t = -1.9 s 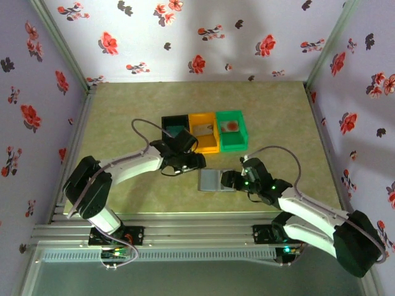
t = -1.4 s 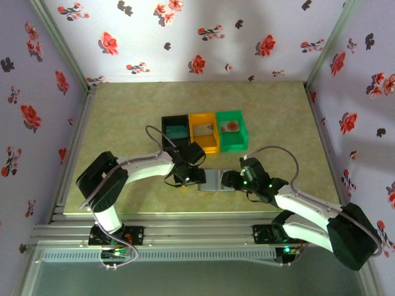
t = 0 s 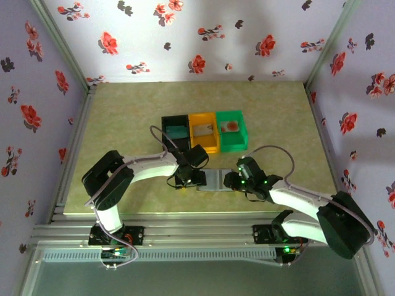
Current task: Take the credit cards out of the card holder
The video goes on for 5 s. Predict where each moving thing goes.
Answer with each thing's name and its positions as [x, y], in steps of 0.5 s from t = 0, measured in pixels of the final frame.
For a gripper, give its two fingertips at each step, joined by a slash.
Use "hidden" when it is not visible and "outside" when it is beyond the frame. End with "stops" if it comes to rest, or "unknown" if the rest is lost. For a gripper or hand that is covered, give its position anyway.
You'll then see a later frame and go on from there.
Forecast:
grey card holder: [215, 180] [212, 180] [209, 180] [206, 179] stops
robot's left gripper: [186, 187]/[202, 185] [186, 187]/[202, 185] [186, 187]/[202, 185] [186, 187]/[201, 184] [180, 187]/[195, 183] [179, 187]/[194, 182] stops
robot's right gripper: [227, 180]/[234, 182] [227, 179]/[230, 180] [224, 177]/[225, 177] [215, 175]/[217, 176] [206, 179]/[211, 179] [203, 177]/[209, 178] [202, 177]/[210, 178] [202, 177]/[210, 178] stops

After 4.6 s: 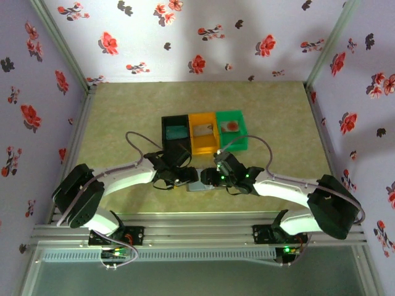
robot's right gripper: [203, 177]/[212, 177] [203, 176]/[213, 177] [203, 177]/[213, 177] [204, 177]/[214, 177] [208, 177]/[219, 178] [207, 177]/[218, 178] [206, 182]/[215, 181] [207, 187]/[218, 182] [204, 191]/[215, 184] [208, 191]/[218, 186] [209, 189]/[220, 183]

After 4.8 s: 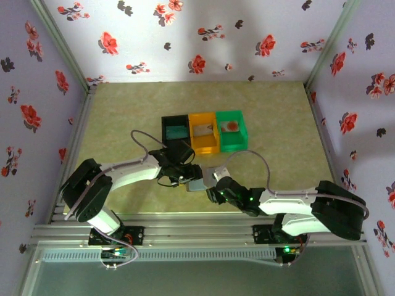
robot's left gripper: [185, 182]/[199, 177] [186, 182]/[200, 177] [185, 182]/[199, 178] [185, 182]/[199, 178] [184, 182]/[198, 177] [180, 178]/[193, 172] [156, 174]/[169, 165] [148, 180]/[162, 171] [149, 181]/[162, 173] [149, 182]/[163, 174] [154, 182]/[167, 174]
robot's right gripper: [210, 189]/[220, 183] [207, 192]/[218, 186] [209, 191]/[219, 185] [211, 186]/[222, 182] [207, 186]/[219, 182] [204, 183]/[217, 180] [192, 182]/[206, 178] [191, 185]/[205, 180] [191, 185]/[206, 180] [193, 184]/[205, 181] [198, 182]/[208, 181]

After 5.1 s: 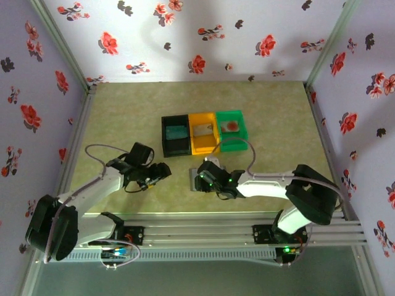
robot's left gripper: [155, 183]/[169, 175] [172, 182]/[186, 176] [191, 180]/[205, 173] [205, 176]/[217, 169] [208, 177]/[220, 170] [214, 178]/[226, 171] [198, 175]/[211, 168] [183, 183]/[197, 177] [183, 186]/[196, 181] stops
robot's right gripper: [199, 182]/[209, 181] [204, 179]/[212, 181] [206, 177]/[213, 180] [205, 177]/[212, 179] [204, 178]/[214, 180] [212, 177]/[221, 177] [219, 181]/[225, 182] [208, 180]/[215, 181] [206, 178]/[212, 179] stops

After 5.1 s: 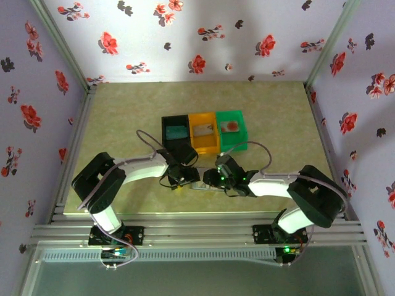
robot's left gripper: [182, 188]/[196, 183] [182, 188]/[196, 184] [182, 189]/[196, 184] [182, 189]/[196, 184] [182, 189]/[195, 183] [182, 188]/[195, 182] [181, 188]/[194, 183] [180, 186]/[193, 182] [167, 185]/[181, 183] [161, 189]/[175, 187] [164, 182]/[178, 180]

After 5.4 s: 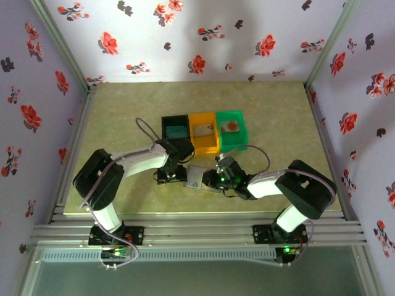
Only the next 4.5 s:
white credit card: [195, 177] [195, 177] [195, 178] [195, 178] [195, 177] [194, 176] [195, 176] [198, 176] [208, 173] [206, 173]
robot's left gripper: [166, 182]/[181, 181] [167, 186]/[182, 185] [168, 187]/[183, 186] [168, 187]/[183, 186] [168, 187]/[183, 186] [168, 188]/[183, 186] [168, 188]/[183, 186] [168, 188]/[183, 186] [168, 188]/[183, 186] [165, 175]/[184, 172]
robot's right gripper: [202, 178]/[203, 179] [202, 179]/[202, 179] [205, 180]/[205, 180] [202, 180]/[205, 181] [199, 180]/[203, 181] [198, 178]/[200, 179] [199, 177]/[200, 177] [205, 178]/[206, 178] [214, 174]/[215, 175] [216, 174]/[217, 174]

